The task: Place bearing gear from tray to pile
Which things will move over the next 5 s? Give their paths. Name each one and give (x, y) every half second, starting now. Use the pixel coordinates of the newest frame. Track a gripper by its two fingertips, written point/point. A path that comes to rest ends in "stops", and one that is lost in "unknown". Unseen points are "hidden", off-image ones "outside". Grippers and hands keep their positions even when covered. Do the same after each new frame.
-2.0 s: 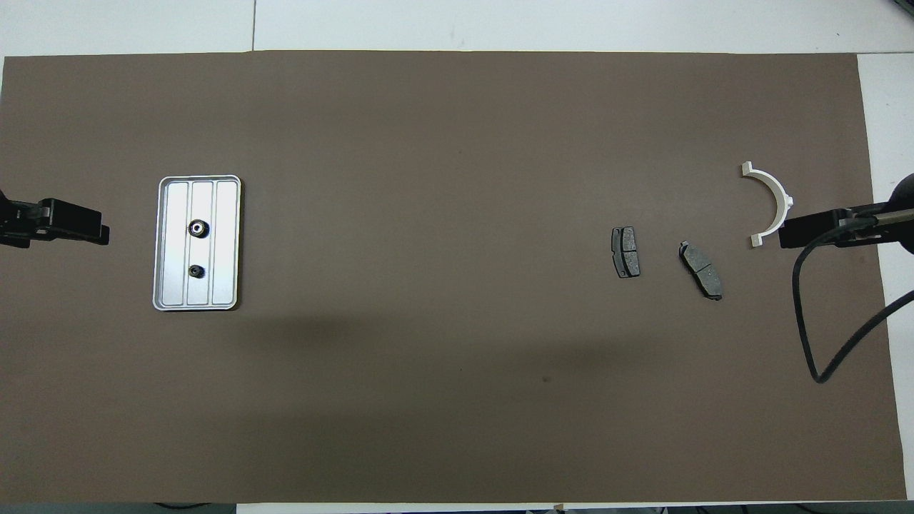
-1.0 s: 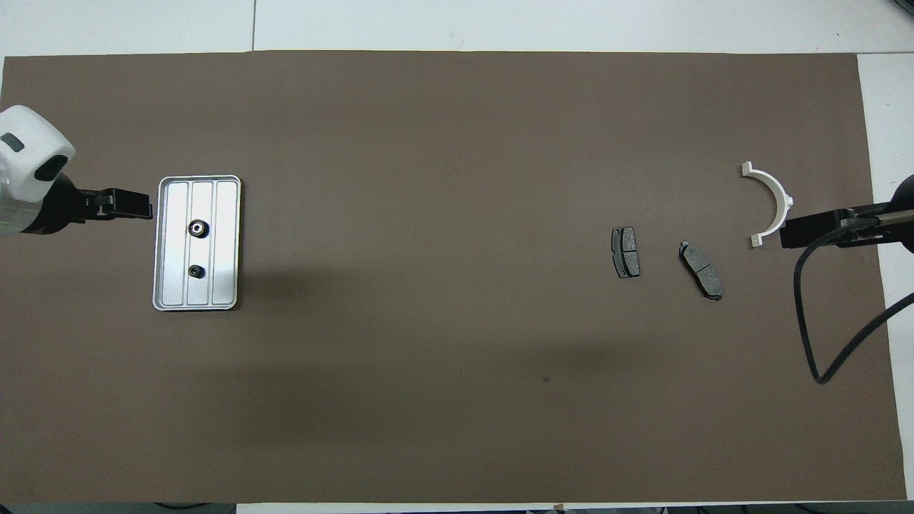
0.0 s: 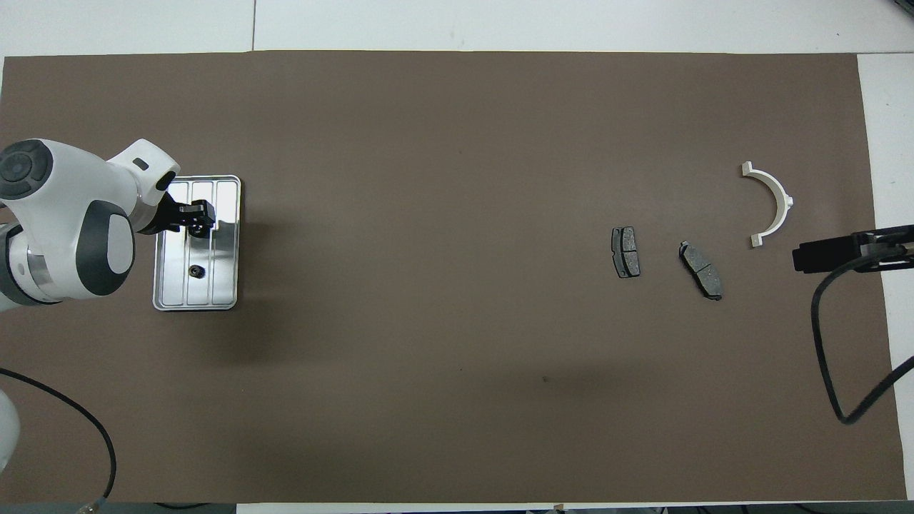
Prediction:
larger black bearing gear: (199, 228) (199, 228) (199, 228) (199, 224) (315, 201) hidden hidden (393, 243) (393, 243) (393, 243) hidden
robot's left gripper: (207, 219)/(175, 223) (208, 221)/(178, 225) (208, 222)/(182, 226) (206, 221)/(188, 224) (320, 190)/(301, 197) (406, 223)/(389, 230) (401, 235)/(384, 242) (392, 225)/(353, 241) (253, 216)/(200, 224) (210, 250)/(170, 253) (209, 263)/(178, 266)
robot's right gripper: (888, 251)/(801, 259) (888, 251)/(800, 260) (889, 251)/(801, 260) (888, 251)/(800, 260) (885, 251)/(797, 261) (884, 252)/(797, 261) (883, 252)/(796, 262) (853, 258)/(766, 267) (702, 259)/(626, 256) (550, 267)/(491, 249) (469, 259)/(419, 240)

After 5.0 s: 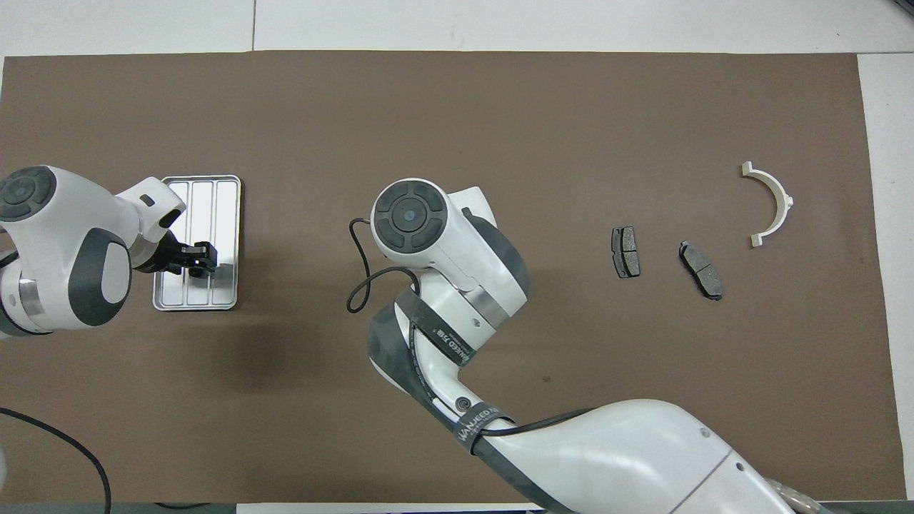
smaller black bearing gear: (196, 271) (196, 271) (196, 271) (196, 271) (196, 271) (196, 271) (194, 270) (226, 249) (274, 220) hidden hidden
robot's left gripper: (209, 263)/(178, 266) (210, 269)/(183, 272) (209, 271)/(183, 274) (207, 272)/(186, 274) (208, 272)/(187, 274) (206, 272)/(185, 274) (204, 271)/(188, 272) (205, 245)/(192, 248) (332, 221)/(318, 226) (405, 221)/(393, 227) (406, 236)/(395, 241)
robot's right gripper: (463, 259)/(413, 240) (429, 253)/(381, 236) (420, 264)/(374, 250) (418, 255)/(376, 243) (413, 252)/(376, 241) (403, 244)/(385, 238) (424, 232)/(406, 227) (562, 151)/(539, 152) (683, 123)/(661, 129) (685, 152)/(666, 157) (687, 154)/(669, 159)

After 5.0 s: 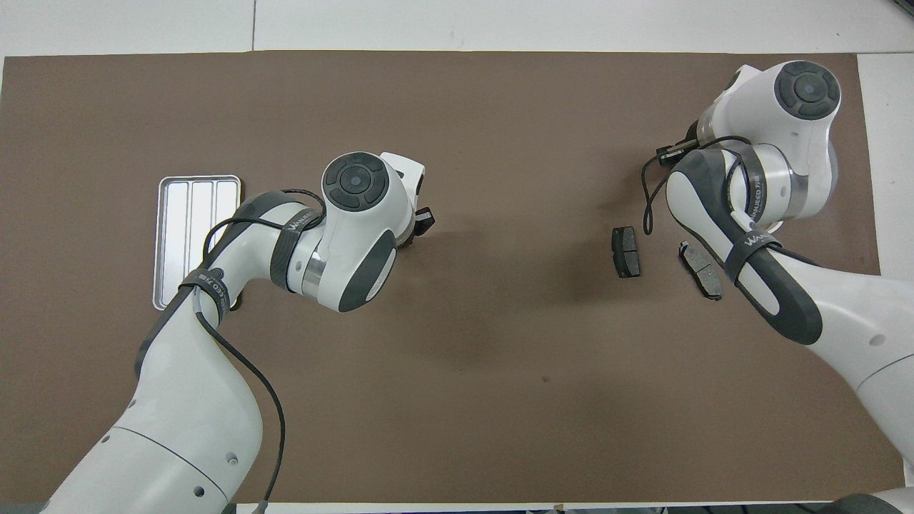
robot's left gripper: (406, 237)/(394, 242) (406, 239)/(392, 246) (308, 187)/(257, 215) (118, 235)/(47, 262) (116, 244)/(45, 268) (122, 226)/(52, 249) stops
robot's right gripper: (687, 154)/(669, 159) (692, 152)/(656, 162) (677, 159)/(626, 169) (551, 215)/(496, 207) (454, 262)/(403, 243) (436, 259)/(389, 241) (430, 253)/(385, 235) (427, 253)/(385, 238) (413, 243)/(399, 238) (421, 235)/(409, 231) (540, 154)/(526, 153)

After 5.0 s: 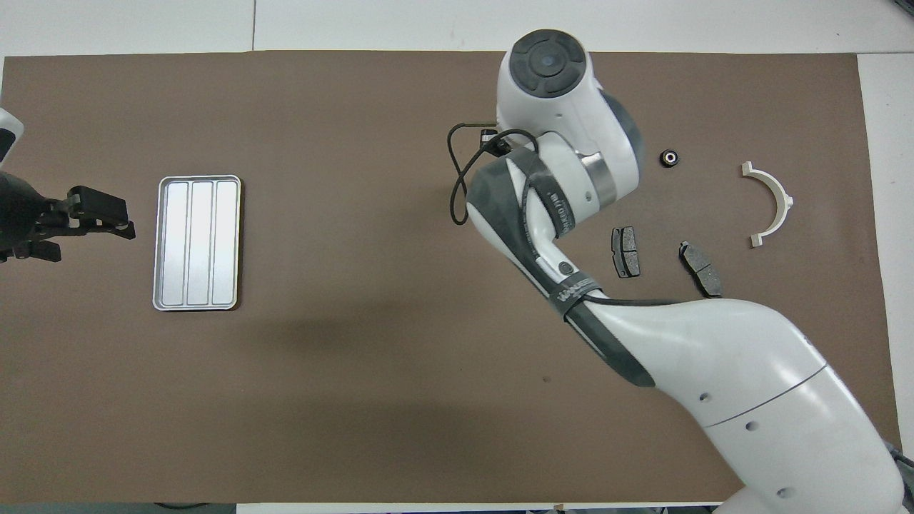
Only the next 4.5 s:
robot's right gripper: (533, 157)/(519, 156) (613, 141)/(600, 143) (620, 147)/(608, 149) (634, 140)/(596, 146) (648, 132)/(598, 140) (665, 127)/(612, 135) (760, 141)/(693, 151) (850, 213)/(763, 225) (870, 224)/(786, 232) (867, 229)/(784, 238)

